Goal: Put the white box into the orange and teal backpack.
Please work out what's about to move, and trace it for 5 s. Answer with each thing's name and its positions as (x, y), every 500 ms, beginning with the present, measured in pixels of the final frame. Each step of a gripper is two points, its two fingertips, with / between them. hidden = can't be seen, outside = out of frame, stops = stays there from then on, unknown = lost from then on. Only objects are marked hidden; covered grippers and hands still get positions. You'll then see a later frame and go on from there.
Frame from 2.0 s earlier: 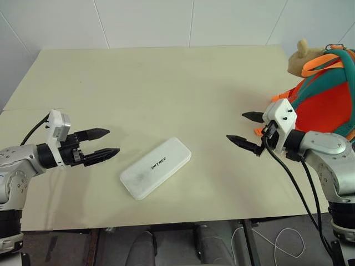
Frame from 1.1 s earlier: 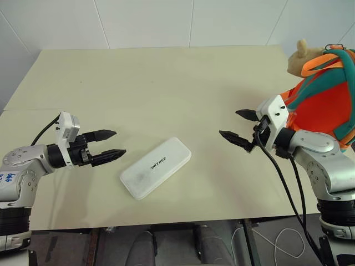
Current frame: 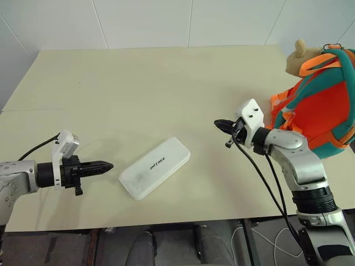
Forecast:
white box: (155, 168) (157, 167) (159, 165) (161, 163) (166, 160) (180, 166) (185, 168) stops
left gripper: (113, 165)/(114, 166) (117, 172)/(117, 174) (122, 175)/(123, 176) (128, 177)/(129, 178) (131, 163)/(131, 165) (144, 161)/(144, 163) (149, 166)/(149, 167) (142, 162)/(143, 163) (138, 157)/(142, 160) (133, 152)/(141, 157) (131, 155)/(142, 160)
right gripper: (215, 121)/(214, 123) (206, 128)/(205, 130) (199, 136)/(198, 138) (192, 144)/(192, 145) (201, 150)/(200, 152) (216, 164)/(216, 166) (221, 165)/(221, 166) (227, 161)/(227, 162) (233, 151)/(228, 159) (239, 141)/(228, 156) (243, 134)/(229, 154)

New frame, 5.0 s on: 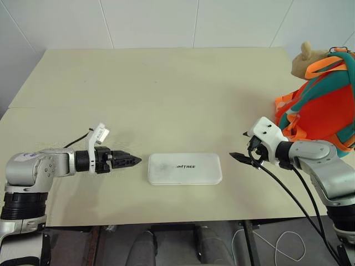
white box: (185, 168) (185, 168) (185, 168) (186, 169) (188, 169) (189, 170) (190, 168) (183, 151) (184, 126) (178, 126) (154, 115)
orange and teal backpack: (326, 109) (326, 109) (326, 109) (326, 109) (326, 109) (326, 109) (326, 109) (325, 108) (323, 107) (321, 105) (309, 97)
beige plush keychain: (310, 64) (310, 64) (310, 64) (310, 64) (311, 65) (312, 66) (311, 66) (309, 64) (307, 63) (305, 61) (280, 64)
left gripper: (131, 155)/(142, 160) (140, 157)/(149, 160) (149, 159)/(157, 159) (156, 161)/(162, 160) (161, 165)/(168, 163) (166, 168)/(172, 165) (165, 166)/(170, 164) (160, 151)/(164, 149) (161, 130)/(165, 126) (157, 131)/(161, 128) (136, 121)/(139, 118)
right gripper: (243, 134)/(229, 154) (241, 134)/(227, 154) (238, 134)/(224, 154) (236, 135)/(222, 154) (234, 135)/(220, 154) (232, 136)/(219, 155) (245, 129)/(229, 146) (273, 124)/(254, 134) (287, 119)/(280, 119) (288, 91)/(283, 91) (269, 71)/(266, 71)

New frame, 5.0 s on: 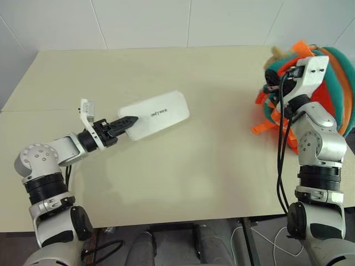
white box: (154, 115) (133, 102) (128, 100) (123, 93) (116, 78) (130, 86) (121, 102) (115, 115) (133, 116) (160, 114) (186, 112)
orange and teal backpack: (309, 97) (252, 97) (219, 116) (221, 127) (222, 127) (222, 128) (221, 128) (221, 127) (220, 126) stops
beige plush keychain: (280, 64) (212, 68) (178, 99) (179, 138) (186, 139) (188, 140) (189, 144) (187, 141) (188, 140) stops
left gripper: (136, 121)/(139, 118) (117, 108)/(119, 104) (112, 107)/(115, 103) (102, 104)/(104, 100) (85, 98)/(87, 94) (94, 101)/(99, 101) (88, 111)/(92, 119) (86, 113)/(88, 126) (104, 110)/(106, 124) (132, 108)/(134, 121) (160, 105)/(161, 119)
right gripper: (269, 71)/(266, 71) (221, 70)/(218, 71) (202, 101)/(200, 103) (205, 154)/(203, 155) (211, 149)/(209, 151) (211, 148)/(210, 149) (211, 147)/(210, 149) stops

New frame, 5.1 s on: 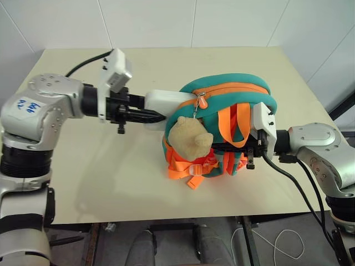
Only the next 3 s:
white box: (191, 112) (210, 115) hidden hidden hidden hidden hidden
beige plush keychain: (190, 139) (197, 140) (196, 141) (189, 139) (186, 138) (165, 134) (149, 137)
left gripper: (165, 105)/(166, 118) (190, 109)/(191, 126) (183, 113)/(183, 143) (178, 122)/(179, 153) (186, 131)/(189, 151) (166, 129)/(169, 145) (152, 134)/(154, 147)
right gripper: (211, 145)/(209, 146) (212, 144)/(210, 146) (211, 144)/(209, 145) (210, 144)/(208, 146) (209, 146)/(208, 147) (208, 149)/(207, 150) (207, 151)/(206, 152)

